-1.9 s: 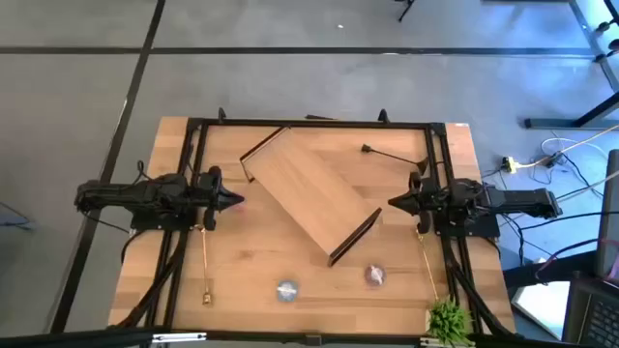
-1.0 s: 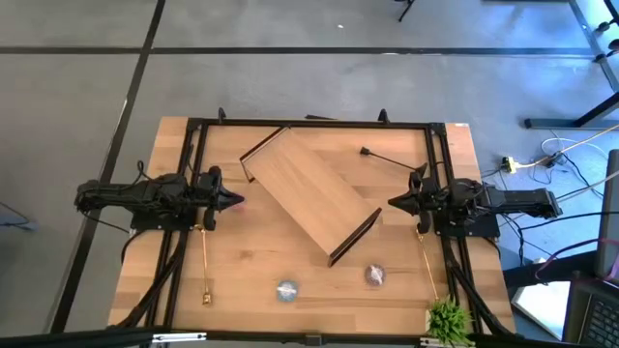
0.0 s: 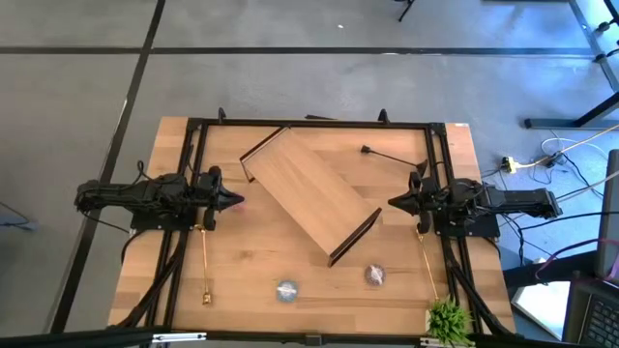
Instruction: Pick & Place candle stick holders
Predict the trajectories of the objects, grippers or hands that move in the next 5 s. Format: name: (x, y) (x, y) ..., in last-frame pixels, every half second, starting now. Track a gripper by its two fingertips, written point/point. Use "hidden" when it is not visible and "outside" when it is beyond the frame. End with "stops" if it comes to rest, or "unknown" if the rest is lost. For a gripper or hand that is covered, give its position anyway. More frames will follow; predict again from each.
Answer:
robot's left gripper: (244, 199)/(244, 200) (244, 199)/(244, 200) (244, 199)/(244, 200) (244, 199)/(244, 200) (244, 197)/(244, 197) (224, 169)/(224, 169) (216, 166)/(216, 166) (216, 162)/(216, 162) (239, 151)/(239, 151) (243, 139)/(243, 139) (267, 139)/(267, 140)
robot's right gripper: (388, 202)/(388, 202) (388, 202)/(388, 202) (388, 202)/(388, 202) (388, 202)/(388, 202) (388, 202)/(388, 202) (388, 202)/(388, 202) (388, 202)/(388, 202) (388, 202)/(388, 202) (389, 201)/(389, 201) (399, 182)/(399, 182) (421, 167)/(421, 167)

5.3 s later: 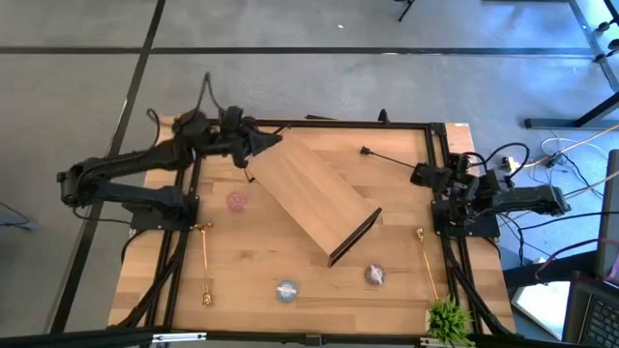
wooden shelf with black legs: (310, 192) (310, 192) (310, 192) (310, 192) (310, 192) (309, 189) (307, 189) (307, 188) (307, 186) (306, 181) (305, 179)
robot's left gripper: (282, 138)/(282, 138) (284, 140)/(284, 140) (281, 142)/(281, 142) (280, 143)/(280, 143) (280, 144)/(280, 144) (280, 144)/(280, 144) (280, 144)/(280, 144) (280, 144)/(280, 144) (280, 144)/(280, 144) (278, 140)/(278, 140) (249, 122)/(250, 122)
robot's right gripper: (417, 169)/(417, 169) (376, 222)/(376, 222) (370, 282)/(370, 282) (377, 258)/(377, 258) (369, 236)/(371, 237) (367, 215)/(374, 221) (365, 210)/(370, 216) (368, 202)/(374, 207) (368, 191)/(374, 196) (369, 180)/(374, 184) (368, 179)/(373, 183)

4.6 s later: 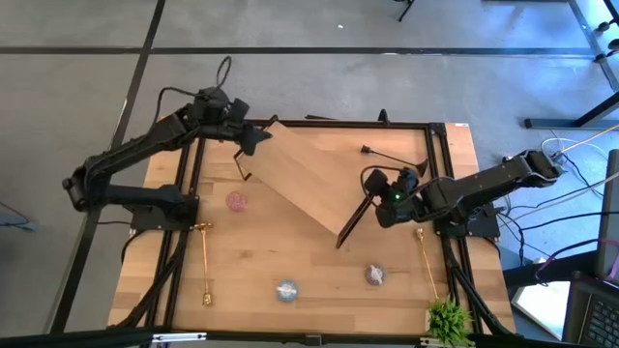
wooden shelf with black legs: (306, 180) (305, 179) (305, 179) (305, 179) (305, 180) (305, 183) (303, 187) (301, 191) (304, 195) (307, 200) (311, 206)
pink glass candle holder: (236, 201) (236, 201) (236, 201) (236, 201) (236, 201) (235, 203) (233, 209) (232, 215) stops
robot's left gripper: (270, 136)/(270, 136) (250, 120)/(250, 120) (254, 126)/(254, 125) (253, 132)/(254, 131) (261, 142)/(261, 141) (256, 151)/(257, 151) (249, 163)/(250, 163) (249, 175)/(249, 175) (250, 178)/(250, 178) (253, 180)/(253, 180) (259, 180)/(259, 180)
robot's right gripper: (369, 180)/(374, 184) (368, 179)/(373, 183) (366, 183)/(372, 187) (366, 183)/(371, 187) (366, 182)/(372, 186) (366, 179)/(372, 183) (363, 179)/(369, 182) (362, 180)/(368, 184) (361, 192)/(369, 195) (378, 201)/(386, 204) (380, 205)/(389, 206)

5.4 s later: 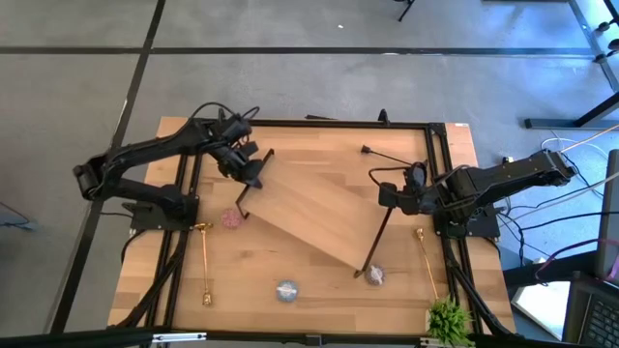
wooden shelf with black legs: (314, 211) (313, 216) (313, 216) (312, 215) (311, 214) (311, 213) (311, 213) (311, 213) (311, 213) (310, 218) (309, 223)
robot's left gripper: (260, 188)/(261, 188) (259, 191)/(260, 191) (258, 189)/(259, 190) (256, 185)/(259, 186) (255, 178)/(258, 179) (256, 176)/(260, 178) (251, 165)/(258, 167) (263, 147)/(264, 147) (274, 150)/(274, 150) (269, 161)/(269, 161) (262, 167)/(262, 167)
robot's right gripper: (380, 199)/(389, 201) (380, 198)/(389, 200) (380, 199)/(388, 201) (381, 207)/(389, 209) (387, 200)/(396, 203) (389, 197)/(398, 200) (390, 203)/(398, 205) (394, 199)/(403, 201) (392, 201)/(401, 203) (392, 201)/(401, 202) (396, 215)/(405, 215)

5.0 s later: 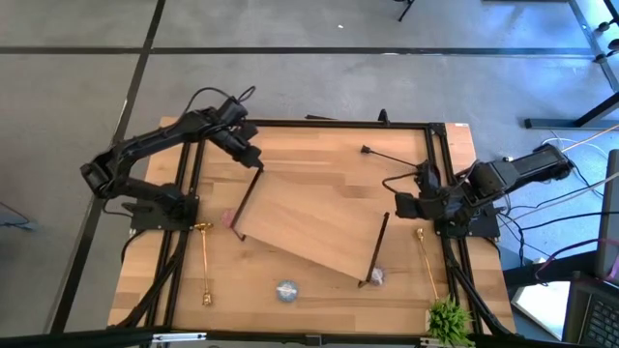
robot's left gripper: (262, 167)/(262, 167) (261, 173)/(261, 173) (260, 178)/(260, 178) (260, 178)/(260, 178) (260, 177)/(260, 177) (264, 170)/(264, 170) (264, 167)/(264, 167) (257, 162)/(257, 162) (240, 178)/(240, 178) (253, 175)/(253, 175) (254, 185)/(254, 185)
robot's right gripper: (396, 215)/(405, 215) (376, 236)/(384, 236) (362, 270)/(368, 268) (369, 285)/(373, 281) (378, 298)/(379, 295) (373, 307)/(375, 305) (370, 292)/(373, 290) (371, 281)/(374, 280) (370, 276)/(373, 275) (371, 275)/(374, 274) (378, 269)/(381, 268)

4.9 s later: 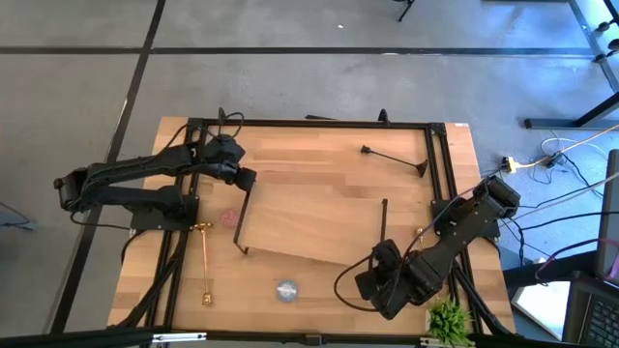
robot's left gripper: (254, 182)/(254, 182) (248, 189)/(248, 189) (245, 184)/(245, 184) (243, 177)/(243, 177) (247, 166)/(247, 166) (251, 159)/(251, 159) (249, 162)/(249, 162) (249, 161)/(249, 161) (250, 162)/(250, 162) (251, 163)/(251, 163) (254, 167)/(254, 167)
robot's right gripper: (376, 271)/(379, 269) (381, 263)/(384, 261) (382, 262)/(385, 261) (378, 259)/(381, 257) (372, 256)/(374, 253) (351, 220)/(354, 218) (323, 190)/(325, 187) (312, 172)/(314, 169) (309, 177)/(312, 171) (354, 252)/(358, 242) (389, 263)/(398, 254)

